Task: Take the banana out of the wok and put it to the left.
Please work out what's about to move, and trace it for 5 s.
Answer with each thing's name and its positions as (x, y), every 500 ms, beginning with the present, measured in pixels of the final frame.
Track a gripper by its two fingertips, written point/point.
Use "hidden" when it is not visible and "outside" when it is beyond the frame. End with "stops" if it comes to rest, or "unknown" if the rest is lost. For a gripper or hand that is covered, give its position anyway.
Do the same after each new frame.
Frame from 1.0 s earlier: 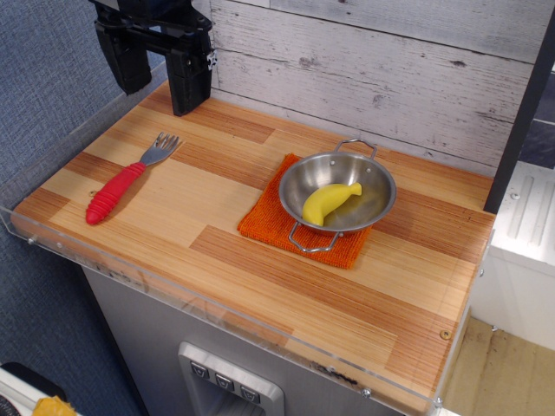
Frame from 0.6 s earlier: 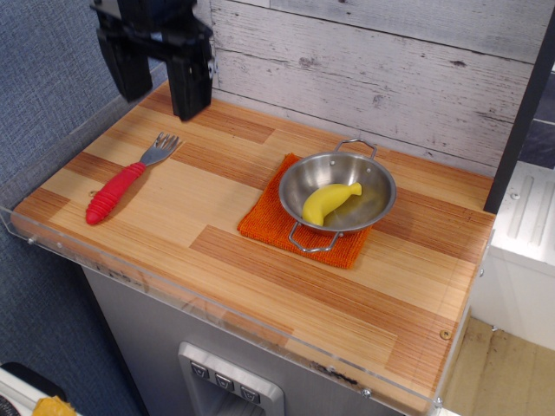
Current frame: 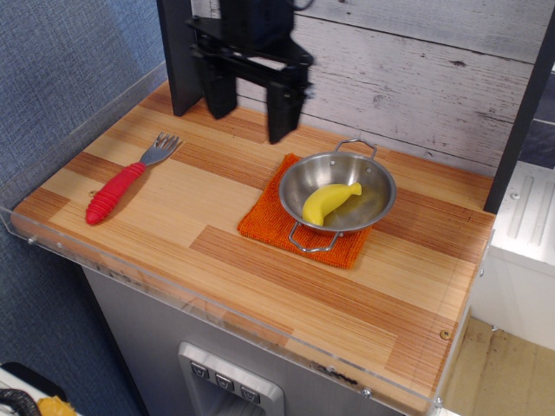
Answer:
yellow toy banana: (328, 200) (328, 200) (328, 200) (331, 201) (331, 205) (302, 141) (257, 100) (195, 79) (189, 75) (206, 128) (208, 155)
black robot gripper: (223, 114)/(281, 137) (270, 145)/(326, 172) (317, 177)/(370, 206) (313, 197)/(358, 224) (314, 205)/(342, 219) (284, 144)/(315, 158) (239, 104)/(272, 118) (177, 86)/(209, 96) (173, 81)/(203, 89) (191, 134)/(217, 143) (194, 160)/(219, 168)

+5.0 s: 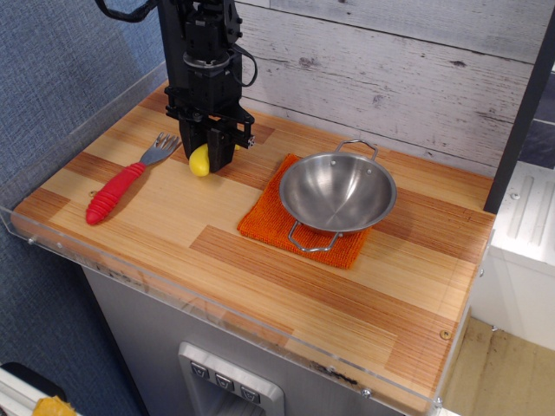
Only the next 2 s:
black robot gripper: (194, 160)/(219, 168) (191, 155)/(218, 165) (181, 155)/(223, 168) (154, 81)/(206, 96) (162, 27)/(217, 47)

